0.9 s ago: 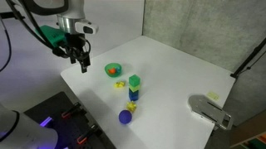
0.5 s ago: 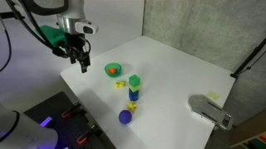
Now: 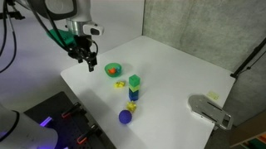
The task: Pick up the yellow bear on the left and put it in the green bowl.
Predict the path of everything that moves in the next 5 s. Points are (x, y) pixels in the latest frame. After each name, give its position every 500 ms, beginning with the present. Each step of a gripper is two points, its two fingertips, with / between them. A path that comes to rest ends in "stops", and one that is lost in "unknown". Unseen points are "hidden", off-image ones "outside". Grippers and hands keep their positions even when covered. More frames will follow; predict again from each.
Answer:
gripper: (91, 72)/(81, 64) (105, 69)/(96, 62) (114, 70)/(109, 62) (120, 75)/(118, 68) (124, 81)/(123, 75) (121, 83)/(121, 77) (121, 83)/(121, 78) (122, 85)/(123, 78) (120, 87)/(122, 80) (119, 88)/(121, 80) (119, 89)/(121, 82)

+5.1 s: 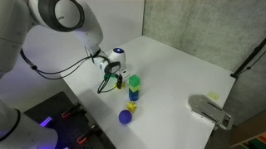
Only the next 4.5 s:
yellow toy bear: (119, 86) (121, 78) (123, 70) (115, 65) (113, 72) stops
gripper: (120, 89)/(121, 83) (122, 85)/(122, 80) (123, 72)/(123, 68) (116, 66)/(116, 62) (111, 68)/(110, 62) (114, 68)/(112, 62) (120, 65)/(117, 59) (121, 65)/(116, 59) (119, 66)/(113, 59) (109, 54)/(103, 46)

